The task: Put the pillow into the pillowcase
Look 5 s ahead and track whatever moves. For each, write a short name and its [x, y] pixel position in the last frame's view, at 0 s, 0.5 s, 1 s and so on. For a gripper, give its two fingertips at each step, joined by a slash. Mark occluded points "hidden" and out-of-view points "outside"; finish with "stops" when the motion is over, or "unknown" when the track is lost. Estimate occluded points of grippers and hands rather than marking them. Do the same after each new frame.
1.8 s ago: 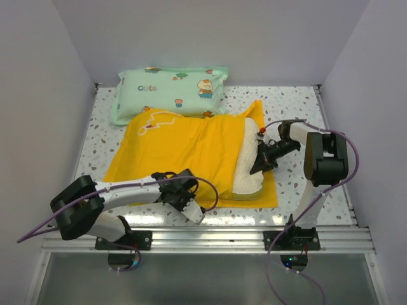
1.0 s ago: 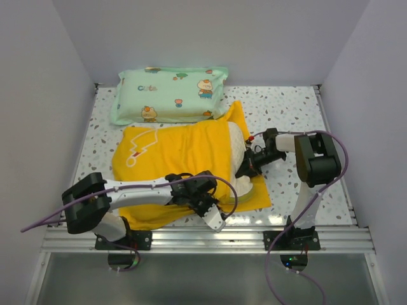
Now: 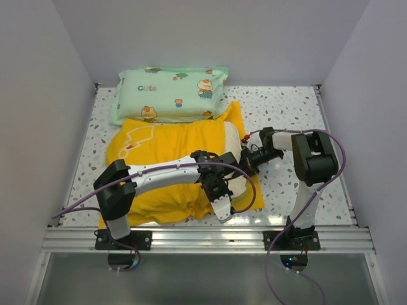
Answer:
yellow Pikachu pillowcase: [179, 168] [178, 167] [175, 167] [173, 173] [174, 174] [173, 174] [171, 174] [170, 173] stops
white pillow: [179, 163] [178, 163] [175, 163] [175, 168] [176, 170] [176, 170] [174, 170] [173, 169] [172, 169] stops
robot's left gripper: [220, 195]/[218, 196] [228, 196]/[228, 196] [238, 193]/[238, 193] [253, 172]/[253, 172] [233, 193]/[233, 193] [248, 175]/[236, 192] [239, 169]/[240, 191] [232, 162]/[232, 163] [232, 157]/[232, 157] [229, 159]/[229, 160] [217, 171]/[217, 173]
robot's right gripper: [233, 178]/[233, 178] [229, 177]/[230, 177] [223, 172]/[223, 172] [218, 168]/[218, 169] [234, 158]/[246, 162] [250, 178]/[262, 178] [263, 169]/[277, 178] [257, 174]/[272, 180] [235, 165]/[245, 176] [241, 165]/[241, 165] [257, 157]/[257, 157]

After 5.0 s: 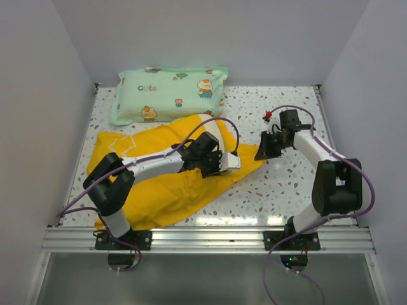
yellow Pikachu pillowcase: [169, 172] [170, 172] [171, 172] [172, 172] [171, 172] [167, 173] [158, 178] [154, 180] [153, 180] [151, 179] [144, 177]
white pillow: [169, 168] [170, 169] [173, 169] [174, 169] [170, 169] [162, 170] [148, 174] [142, 177] [142, 177] [140, 176] [137, 172]
robot's left gripper: [217, 171]/[217, 174] [222, 147]/[225, 162] [219, 165]/[218, 184] [233, 135]/[235, 155] [221, 167]/[221, 167] [209, 171]/[209, 171] [201, 172]/[201, 172] [206, 184]/[204, 191] [206, 145]/[208, 164] [198, 166]/[198, 166] [189, 153]/[189, 153]
robot's right gripper: [257, 158]/[257, 158] [256, 166]/[256, 166] [256, 165]/[256, 165] [256, 169]/[256, 169] [262, 161]/[262, 161] [266, 164]/[266, 164] [272, 154]/[282, 150] [222, 156]/[228, 154] [214, 158]/[222, 158] [216, 158]/[224, 158] [216, 148]/[224, 147]

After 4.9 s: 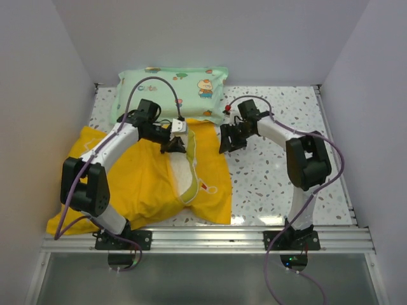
yellow Pikachu pillowcase: [144, 177] [144, 176] [143, 172] [146, 172] [155, 173] [167, 168] [170, 163] [164, 163] stops
white pillow: [137, 172] [137, 171] [139, 167] [140, 167] [149, 170] [159, 166] [157, 161] [158, 161] [161, 161] stops
robot's left gripper: [187, 151]/[187, 151] [190, 150]/[190, 150] [190, 137]/[190, 137] [187, 139]/[187, 139] [186, 151]/[186, 151] [200, 162]/[200, 162] [191, 154]/[191, 154] [205, 155]/[205, 155] [193, 128]/[197, 137] [204, 166]/[201, 188] [213, 172]/[213, 195]
robot's right gripper: [219, 153]/[228, 151] [190, 159]/[199, 159] [170, 150]/[184, 153] [190, 152]/[190, 152] [213, 154]/[213, 154] [225, 146]/[225, 146] [235, 141]/[235, 141] [214, 139]/[214, 139] [228, 140]/[228, 140] stops

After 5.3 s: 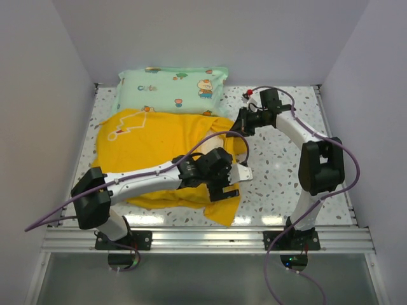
robot's left gripper: [221, 172]/[225, 195] [213, 174]/[213, 174] [212, 166]/[212, 166] [213, 164]/[213, 164] [211, 156]/[211, 156] [217, 158]/[225, 165] [191, 130]/[203, 146] [200, 150]/[209, 155] [210, 158]/[210, 158] [174, 121]/[189, 130] [84, 164]/[103, 176]
robot's right gripper: [227, 136]/[227, 136] [227, 137]/[228, 137] [233, 147]/[239, 150] [218, 159]/[226, 163] [224, 153]/[224, 153] [221, 140]/[221, 141] [227, 148]/[227, 148] [214, 170]/[214, 170] [216, 170]/[216, 170] [239, 142]/[247, 143] [260, 195]/[269, 180]

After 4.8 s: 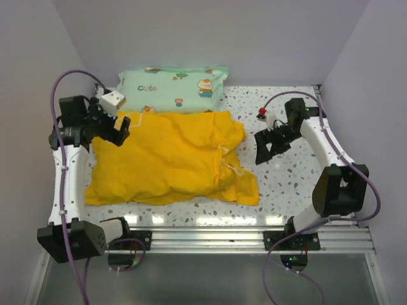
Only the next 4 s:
yellow Pikachu pillowcase: [168, 158] [168, 158] [168, 156] [173, 143] [188, 128] [200, 144] [209, 156] stops
robot's left gripper: [110, 121]/[130, 134] [85, 190]/[100, 204] [95, 198]/[104, 209] [78, 145]/[78, 145] [76, 112]/[76, 112] [120, 113]/[120, 113] [103, 91]/[123, 95] [113, 137]/[132, 140] [112, 136]/[131, 141]
robot's right gripper: [256, 162]/[269, 155] [254, 201]/[261, 184] [247, 194]/[250, 187] [259, 146]/[259, 145] [301, 111]/[301, 111] [298, 98]/[298, 98] [286, 86]/[308, 81] [270, 147]/[289, 144] [268, 151]/[287, 148]

